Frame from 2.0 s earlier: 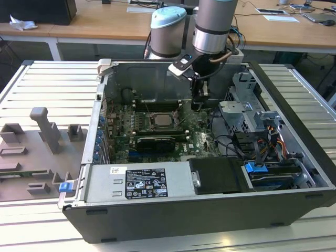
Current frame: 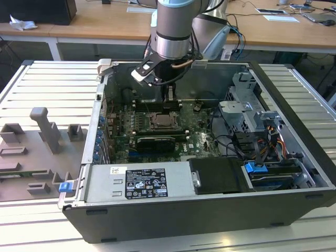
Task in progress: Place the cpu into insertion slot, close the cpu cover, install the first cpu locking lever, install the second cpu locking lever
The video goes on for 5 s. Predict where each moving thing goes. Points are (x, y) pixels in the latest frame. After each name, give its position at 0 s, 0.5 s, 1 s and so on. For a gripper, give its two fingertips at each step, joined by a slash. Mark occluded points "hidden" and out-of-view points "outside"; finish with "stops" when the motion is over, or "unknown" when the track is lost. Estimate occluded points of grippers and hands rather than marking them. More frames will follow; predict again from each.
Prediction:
gripper: (165, 114)/(165, 114) (165, 114)/(165, 114) (165, 114)/(165, 114) (165, 112)/(165, 112) (165, 106)/(165, 106) (165, 100)/(165, 100) stops

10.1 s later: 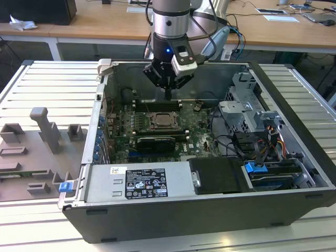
gripper: (168, 100)/(168, 100) (168, 100)/(168, 100) (168, 100)/(168, 100) (163, 100)/(163, 100) (159, 100)/(158, 100) (150, 102)/(150, 102) (145, 102)/(145, 102) (142, 103)/(142, 103) (138, 104)/(138, 104) (138, 102)/(138, 102) (138, 100)/(138, 100)

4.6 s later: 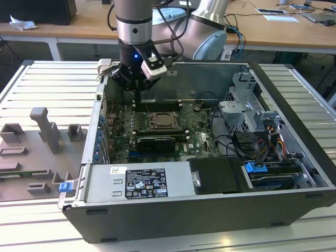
first cpu locking lever: (148, 109) (149, 108) (150, 107) (156, 108) (160, 109) stops
gripper: (138, 101)/(138, 101) (139, 100)/(139, 100) (147, 101)/(147, 101) (155, 101)/(154, 101) (156, 101)/(156, 101) (157, 101)/(157, 101) (157, 102)/(157, 102) (159, 104)/(159, 104) (161, 105)/(161, 105) (163, 106)/(163, 106) (164, 106)/(164, 106)

